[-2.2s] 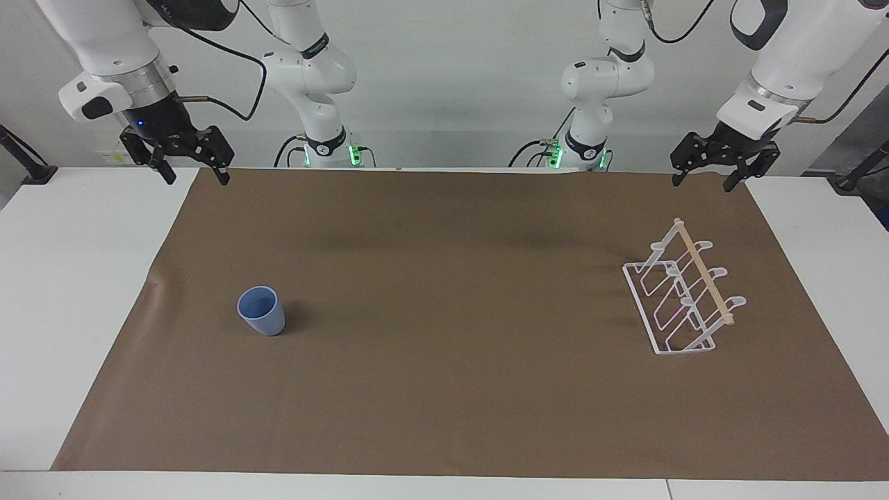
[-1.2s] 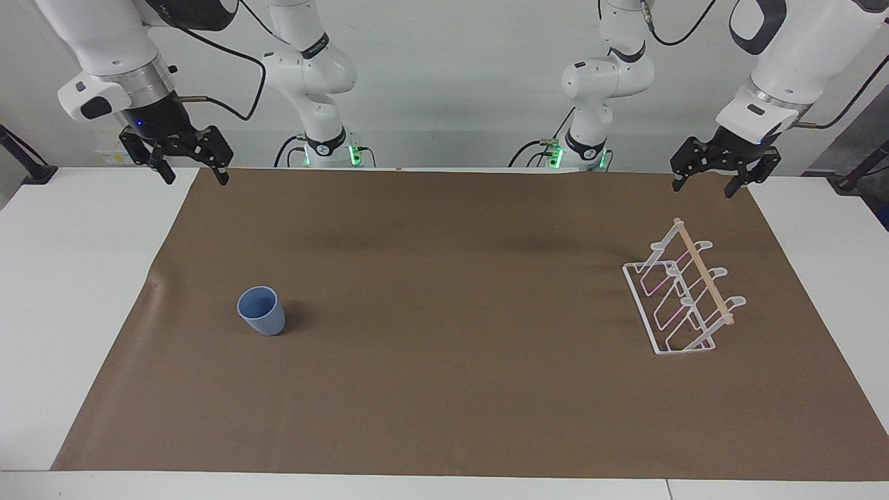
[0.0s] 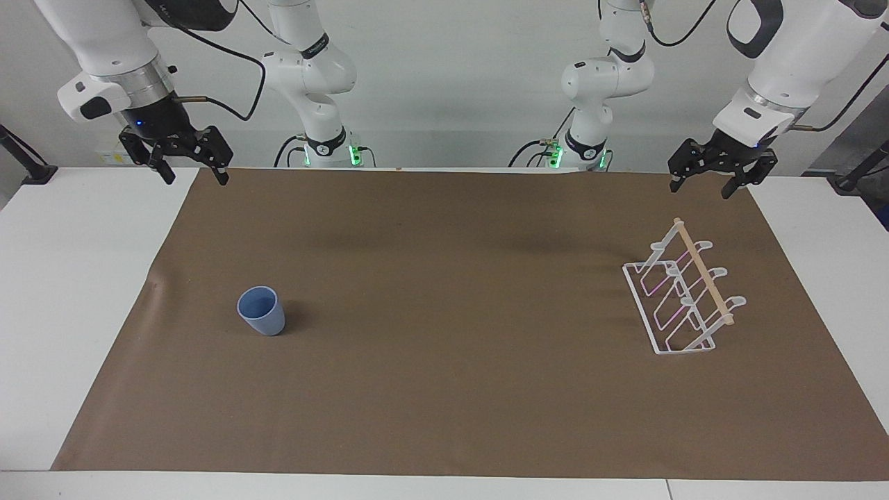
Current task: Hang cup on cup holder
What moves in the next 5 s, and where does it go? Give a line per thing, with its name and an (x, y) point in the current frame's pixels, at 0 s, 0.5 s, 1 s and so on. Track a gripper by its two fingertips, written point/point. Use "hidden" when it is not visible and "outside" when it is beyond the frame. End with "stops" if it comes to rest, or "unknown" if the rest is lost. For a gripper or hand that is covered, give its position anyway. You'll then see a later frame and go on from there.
robot's right gripper: (173, 181)/(223, 182) (170, 180)/(220, 182) (164, 179)/(213, 182) (174, 182)/(224, 183) (211, 212)/(258, 212) (227, 246)/(273, 244) (237, 279)/(280, 278) (250, 293)/(292, 291) (256, 304)/(297, 302) (263, 305)/(303, 303) (278, 308)/(291, 307)

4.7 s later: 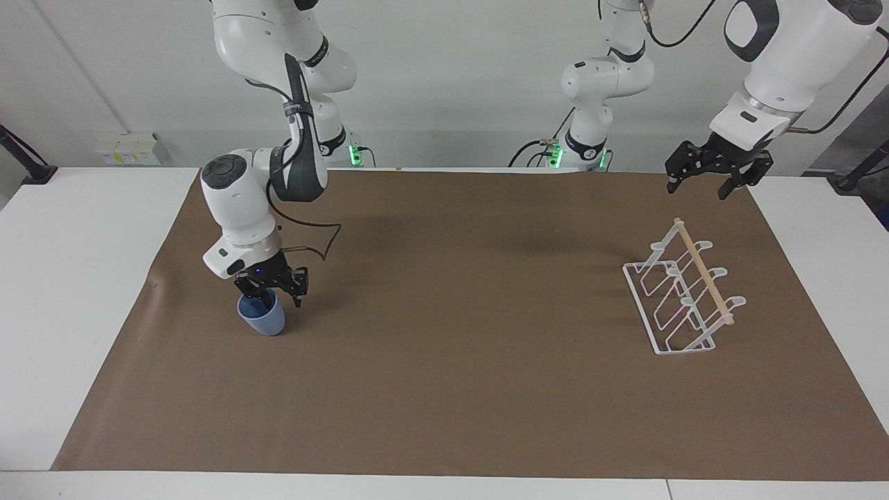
blue plastic cup: (261, 310) (264, 308) (263, 307) (256, 298) (245, 283) (224, 226) (216, 208) (251, 207) (336, 197) (397, 174) (430, 163)
robot's left gripper: (674, 189)/(722, 194) (674, 189)/(722, 194) (674, 192)/(719, 190) (670, 201)/(705, 192) (657, 213)/(669, 197) (643, 208)/(638, 188) (634, 198)/(622, 176) (624, 195)/(612, 171) (609, 193)/(596, 165) (582, 187)/(573, 157) (560, 181)/(553, 148)
robot's right gripper: (269, 307)/(299, 305) (282, 307)/(284, 307) (282, 307)/(284, 307) (280, 302)/(282, 302) (254, 254)/(257, 254) (242, 208)/(245, 208) (235, 203)/(238, 202) (271, 202)/(274, 202) (356, 188)/(358, 187) (417, 164)/(420, 163) (475, 141)/(477, 140)

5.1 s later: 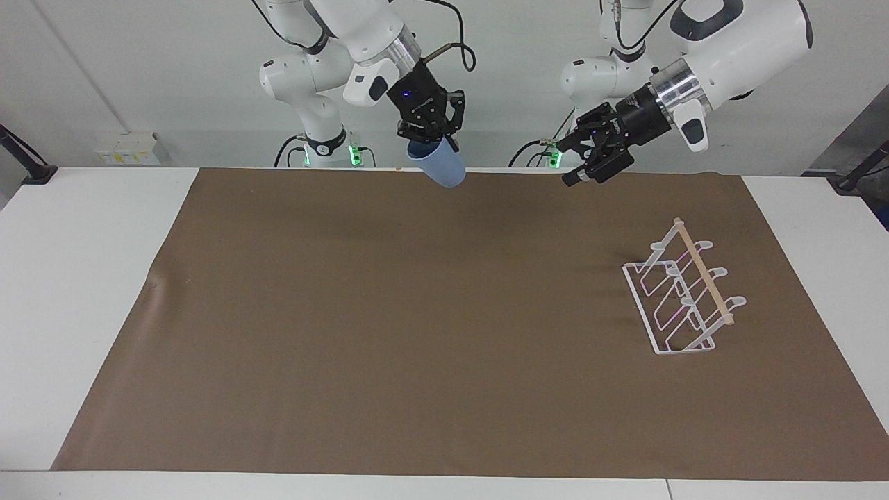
blue plastic cup: (436, 161) (488, 139) (516, 126) (521, 124) (520, 124) (518, 124) (518, 124) (519, 124) (537, 139) (572, 165) (656, 207)
robot's left gripper: (558, 181)/(552, 147) (548, 174)/(543, 140) (538, 162)/(537, 128) (555, 159)/(554, 125) (538, 154)/(539, 120) (530, 152)/(533, 118) (529, 151)/(530, 125) (532, 153)/(532, 127) (550, 167)/(549, 141) (596, 193)/(595, 169) (677, 224)/(675, 203)
robot's right gripper: (482, 138)/(484, 137) (521, 118)/(523, 117) (533, 112)/(536, 110) (534, 111)/(537, 110) (534, 113)/(536, 111) (533, 114)/(536, 112) (534, 114)/(536, 112) (526, 119)/(542, 107) (510, 122)/(549, 93) (509, 123)/(549, 94) (480, 148)/(520, 114)

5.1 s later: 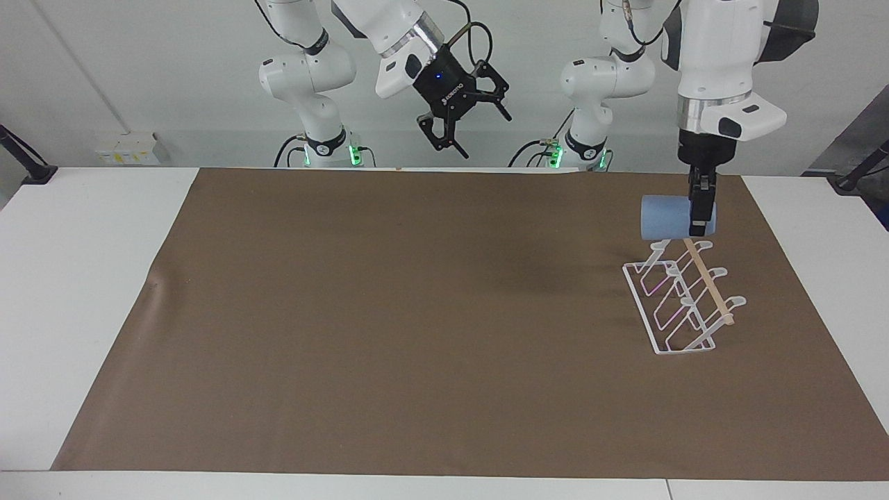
blue plastic cup: (678, 217) (706, 243) (733, 288) (728, 293) (727, 294) (721, 294) (713, 292) (699, 299) (673, 314) stops
robot's left gripper: (699, 233)/(698, 212) (752, 283)/(760, 257) (754, 306)/(765, 278) (746, 312)/(758, 285) (745, 312)/(758, 285) (737, 312)/(751, 285) (727, 309)/(741, 283) (725, 308)/(740, 282) (720, 307)/(739, 274) (719, 309)/(739, 276) (695, 319)/(708, 289)
robot's right gripper: (470, 155)/(509, 120) (424, 174)/(460, 143) (371, 171)/(411, 144) (315, 162)/(362, 145) (255, 164)/(307, 154) (249, 163)/(300, 159) (232, 164)/(283, 162) (201, 168)/(252, 167) (192, 171)/(244, 170) stops

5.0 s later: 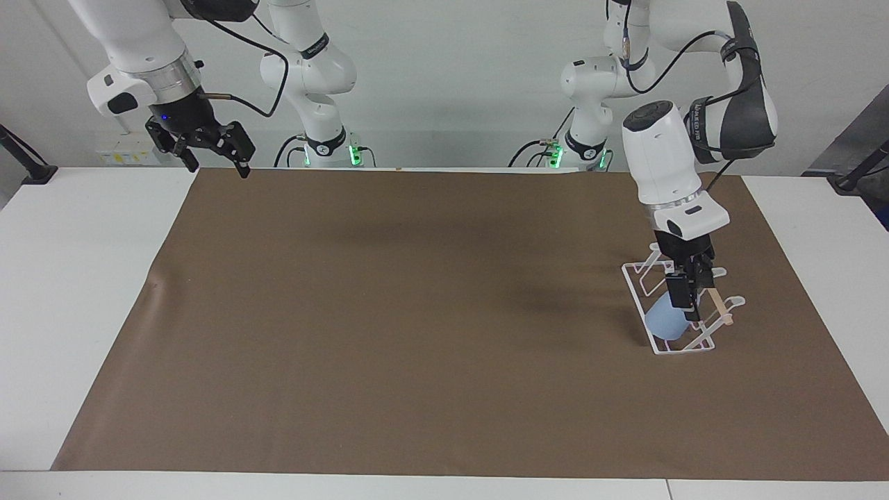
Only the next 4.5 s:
robot's left gripper: (698, 318)/(711, 288) (688, 311)/(696, 283) (716, 263)/(723, 237) (725, 237)/(751, 217) (712, 210)/(759, 201) (697, 193)/(748, 191) (680, 204)/(730, 203) (689, 205)/(737, 202) (685, 202)/(732, 200) (682, 200)/(729, 199)

